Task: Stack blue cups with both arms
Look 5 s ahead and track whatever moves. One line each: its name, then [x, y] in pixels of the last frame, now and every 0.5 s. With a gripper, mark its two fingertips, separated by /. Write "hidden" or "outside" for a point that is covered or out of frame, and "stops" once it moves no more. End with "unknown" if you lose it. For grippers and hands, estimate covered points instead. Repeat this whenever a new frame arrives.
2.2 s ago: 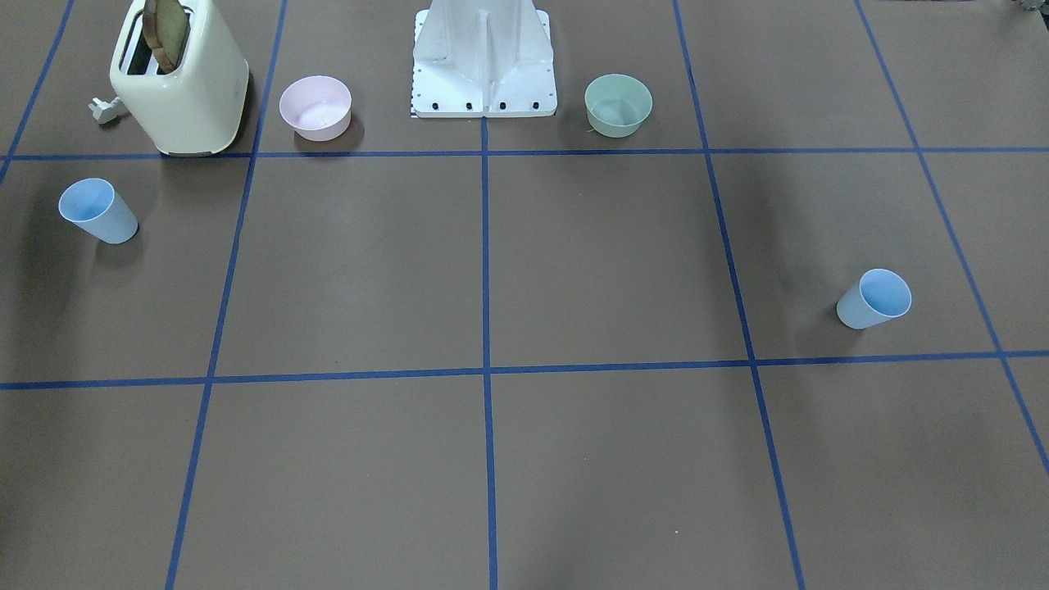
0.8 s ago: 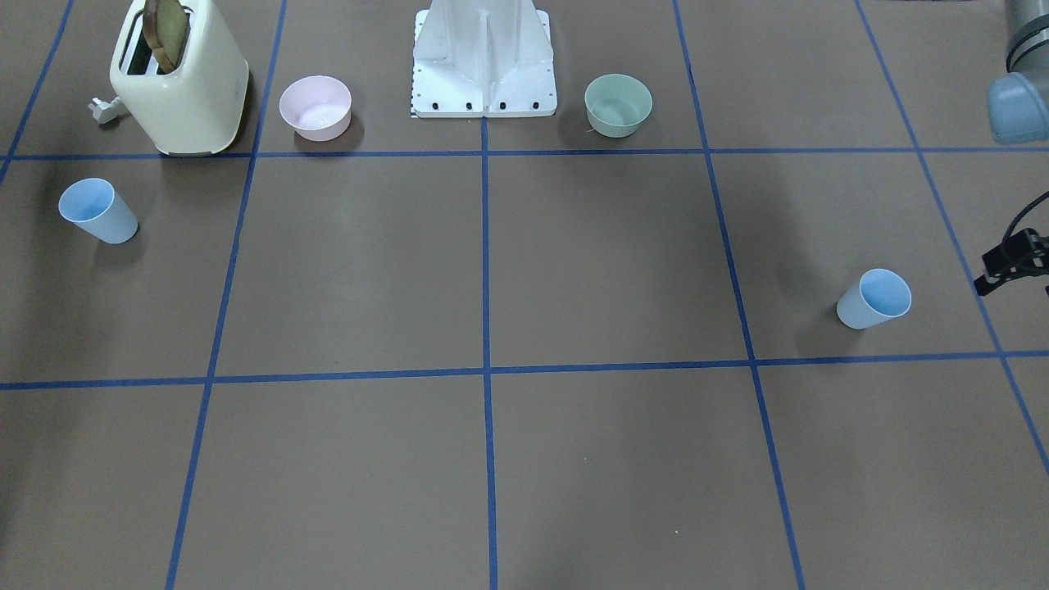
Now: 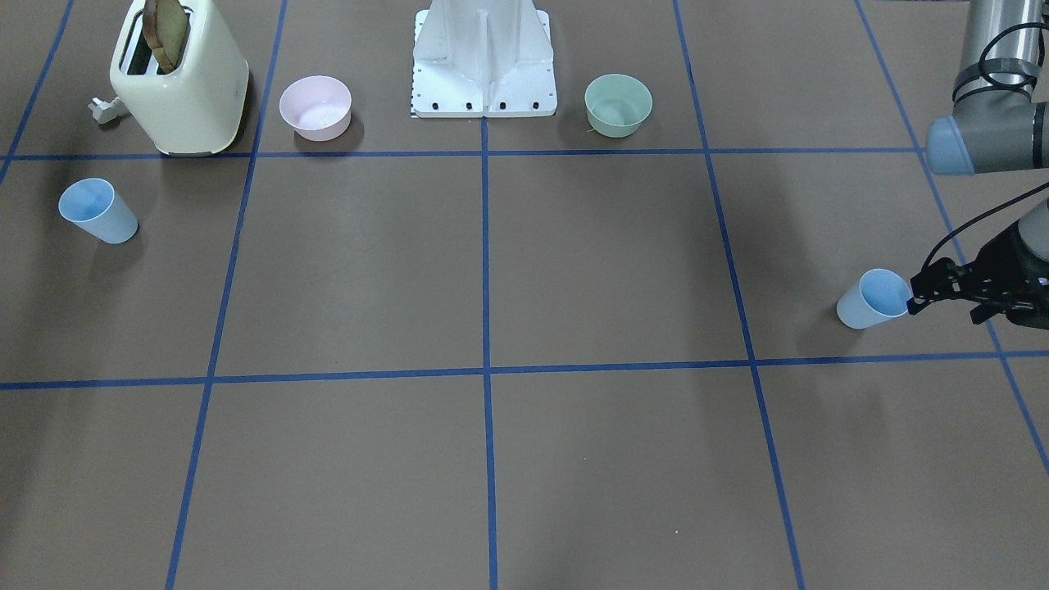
light blue cup: [874, 300] [874, 300] [874, 300] [874, 300] [845, 292] [801, 280] [714, 262] [650, 249] [636, 247] [622, 246] [586, 249]
robot's left gripper: [970, 319]/[910, 309] [952, 309]/[895, 300] [934, 307]/[883, 298] [909, 308]/[877, 303] [879, 305]/[877, 304] [825, 288]/[823, 287] [742, 263]/[740, 263] [669, 249]/[667, 249] [651, 247]/[649, 247] [646, 245]/[644, 245] [627, 242]/[625, 242]
robot's right gripper: outside outside outside outside outside [11, 229]/outside [66, 221]/[7, 224] [82, 208]/[25, 212] [102, 208]/[46, 211] [102, 209]/[51, 212] [88, 214]/[76, 215]

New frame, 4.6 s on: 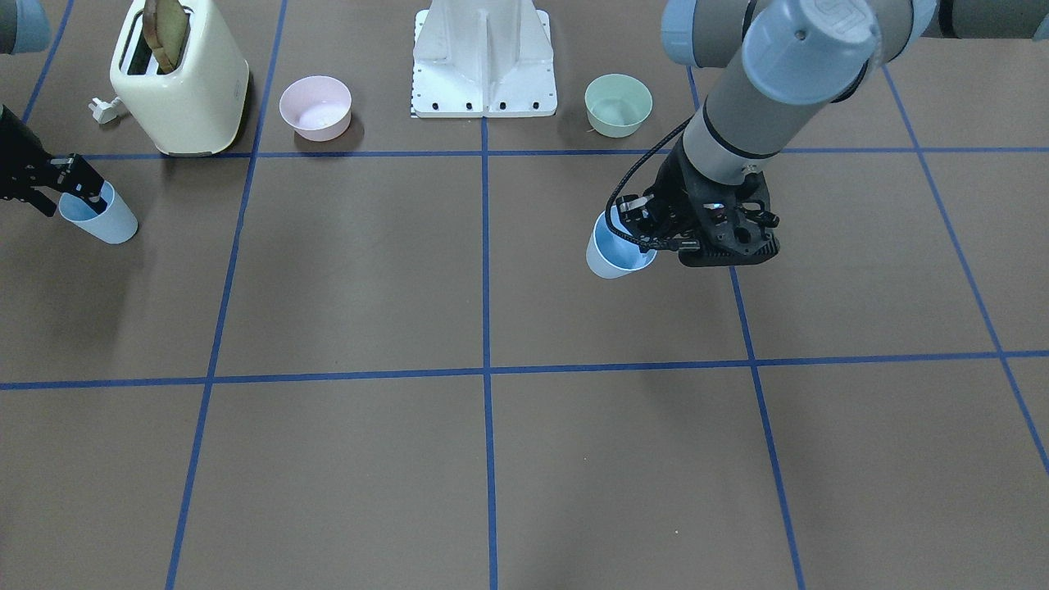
light blue cup: [620, 246] [578, 250] [536, 255] [496, 276] [490, 276] stops
light blue cup: [98, 211] [101, 213] [103, 217] [100, 262] [92, 271] [84, 277] [132, 268] [228, 253] [379, 239] [431, 248] [474, 260]
robot's left gripper: [645, 245]/[643, 245] [619, 242]/[617, 242] [563, 253]/[561, 253] [522, 276]/[520, 276] [512, 280]/[511, 280] [513, 279]/[496, 279] [559, 268]/[500, 266] [742, 271]/[683, 259] [902, 276]/[842, 257] [948, 271]/[888, 251] [957, 268]/[897, 249]
robot's right gripper: [100, 210]/[54, 212] [87, 214]/[80, 214] [82, 219]/[80, 219] [82, 264]/[80, 264] [59, 282]/[56, 282] [59, 282]/[57, 282] [76, 281]/[74, 281] [215, 251]/[213, 250] [375, 235]/[372, 235] [431, 239]/[429, 238] [455, 255]/[453, 255]

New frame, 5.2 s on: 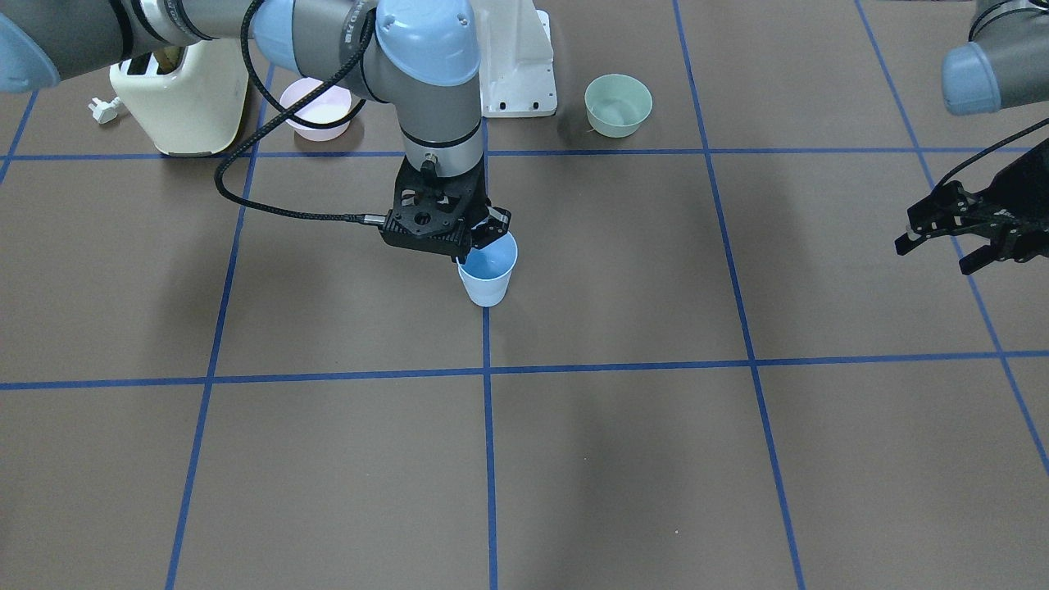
robot's left gripper: [958, 268]/[898, 249] [959, 269]/[899, 250] [960, 270]/[900, 252] [960, 270]/[900, 252] [959, 271]/[900, 253] [959, 271]/[899, 253] [958, 271]/[899, 253] [965, 272]/[905, 254] [1011, 271]/[950, 250] outside/[1015, 253] outside/[1043, 252]
robot's right gripper: [459, 256]/[457, 256] [466, 252]/[464, 252] [462, 252]/[460, 252] [461, 250]/[459, 249] [464, 245]/[462, 244] [461, 250]/[459, 250] [478, 248]/[438, 243] [438, 253]/[371, 249] [249, 293]/[171, 296] [54, 304]/outside outside

